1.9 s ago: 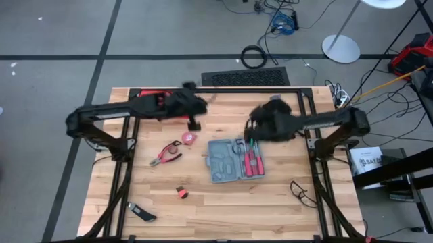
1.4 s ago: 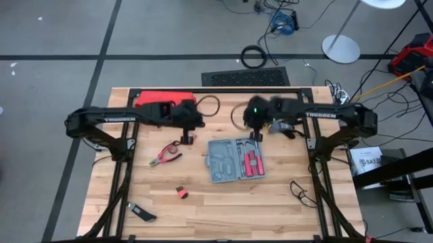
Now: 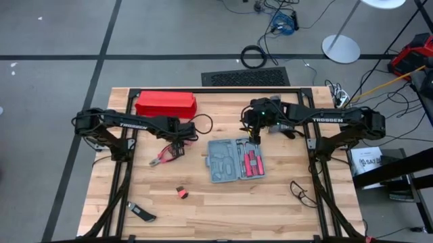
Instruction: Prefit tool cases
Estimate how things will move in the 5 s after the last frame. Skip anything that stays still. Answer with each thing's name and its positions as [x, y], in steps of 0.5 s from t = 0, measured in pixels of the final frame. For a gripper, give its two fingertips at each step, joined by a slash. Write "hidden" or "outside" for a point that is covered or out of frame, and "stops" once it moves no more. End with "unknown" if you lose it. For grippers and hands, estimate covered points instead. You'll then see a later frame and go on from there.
pink tape measure: [189, 138] [189, 138] [189, 138] [194, 138] [203, 137] [214, 135] [220, 140] [224, 140] [224, 144] [215, 146] [214, 146]
robot's left gripper: [180, 134]/[182, 142] [182, 138]/[183, 146] [182, 143]/[183, 148] [194, 138]/[194, 138] [202, 133]/[202, 133] [213, 126]/[213, 127] [218, 133]/[218, 133] [223, 134]/[223, 134] [222, 141]/[222, 141] [215, 143]/[215, 143] [211, 144]/[212, 145]

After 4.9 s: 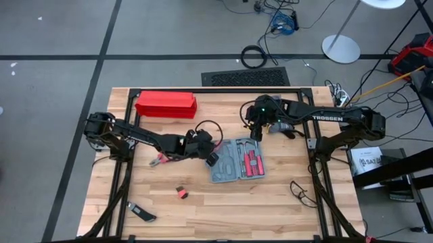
robot's left gripper: [214, 143]/[214, 144] [205, 146]/[208, 148] [213, 137]/[215, 142] [215, 137]/[217, 142] [210, 139]/[212, 144] [210, 140]/[212, 145] [210, 139]/[212, 143] [211, 141]/[212, 145] [211, 144]/[213, 149] [202, 142]/[204, 147] [206, 144]/[207, 149]
robot's right gripper: [244, 126]/[245, 119] [244, 126]/[245, 120] [242, 125]/[244, 119] [243, 126]/[244, 119] [243, 126]/[244, 119] [239, 141]/[240, 135] [227, 154]/[227, 154] [221, 155]/[221, 155] [218, 149]/[218, 149] [221, 148]/[221, 148] [221, 147]/[221, 147]

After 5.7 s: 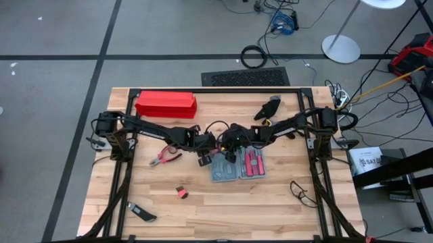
pink tape measure: [215, 148] [215, 147] [216, 146] [217, 145] [219, 144] [218, 144] hidden hidden [219, 141] stops
robot's left gripper: [207, 143]/[209, 148] [212, 145]/[214, 150] [210, 148]/[212, 153] [208, 140]/[210, 145] [218, 134]/[219, 138] [218, 135]/[219, 140] [214, 140]/[215, 145] [213, 139]/[214, 144] [215, 132]/[216, 137] [214, 136]/[215, 141] [215, 132]/[216, 137]
robot's right gripper: [220, 146]/[220, 146] [219, 141]/[219, 141] [219, 139]/[219, 139] [221, 142]/[221, 142] [220, 155]/[220, 155] [219, 154]/[219, 154] [222, 149]/[222, 149] [223, 144]/[223, 144] [219, 139]/[219, 139] [220, 140]/[220, 140] [217, 135]/[217, 135]

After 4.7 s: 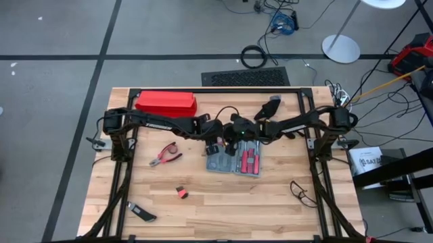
robot's left gripper: [216, 134]/[217, 138] [213, 132]/[214, 137] [210, 122]/[212, 127] [205, 116]/[206, 121] [201, 130]/[202, 134] [207, 135]/[209, 140] [209, 140]/[211, 144] [203, 133]/[205, 137] [188, 129]/[190, 134] [187, 128]/[190, 133] [177, 142]/[178, 147]
robot's right gripper: [218, 135]/[218, 135] [216, 138]/[216, 138] [221, 136]/[221, 136] [219, 134]/[219, 134] [227, 141]/[227, 141] [224, 139]/[224, 139] [224, 139]/[224, 139] [227, 139]/[227, 139] [224, 139]/[224, 139] [221, 140]/[221, 140] [233, 132]/[233, 132]

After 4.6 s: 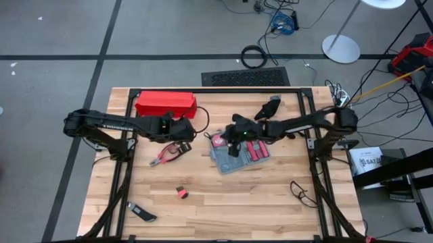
pink and black pliers: [166, 155] [166, 155] hidden hidden hidden [179, 151] [214, 144] [220, 145] [225, 147] [229, 148] [232, 149]
robot's left gripper: [184, 129]/[187, 133] [177, 146]/[178, 151] [170, 159]/[171, 164] [172, 157]/[173, 161] [173, 161]/[173, 163] [182, 161]/[182, 162] [214, 148]/[213, 149] [224, 150]/[223, 150] [226, 157]/[225, 157] [231, 155]/[227, 156] [236, 149]/[232, 151]
robot's right gripper: [220, 137]/[220, 137] [234, 132]/[234, 132] [233, 136]/[233, 133] [233, 138]/[234, 133] [234, 138]/[235, 133] [238, 139]/[239, 133] [263, 128]/[265, 123] [266, 128]/[268, 123] [264, 135]/[266, 130] stops

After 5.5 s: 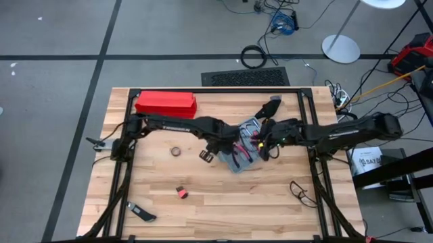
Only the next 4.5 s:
grey tool case: [243, 144] [244, 144] [244, 144] [242, 145] [241, 147] [239, 148] [237, 149] [235, 148] stops
pink and black pliers: [235, 151] [234, 150] [233, 150] [232, 150] [229, 151] [227, 152] [226, 151] [224, 151] hidden hidden
robot's left gripper: [221, 145]/[218, 149] [216, 148]/[216, 148] [215, 148]/[215, 148] [215, 148]/[215, 148] [221, 149]/[221, 149] [220, 147]/[220, 147] [213, 149]/[213, 149] [212, 147]/[212, 147] stops
robot's right gripper: [251, 142]/[252, 138] [237, 150]/[237, 150] [229, 154]/[229, 154] [234, 150]/[234, 150] [247, 141]/[247, 141] [249, 146]/[249, 146] [235, 150]/[235, 150] [218, 156]/[218, 156] [226, 152]/[226, 152] [225, 148]/[225, 148]

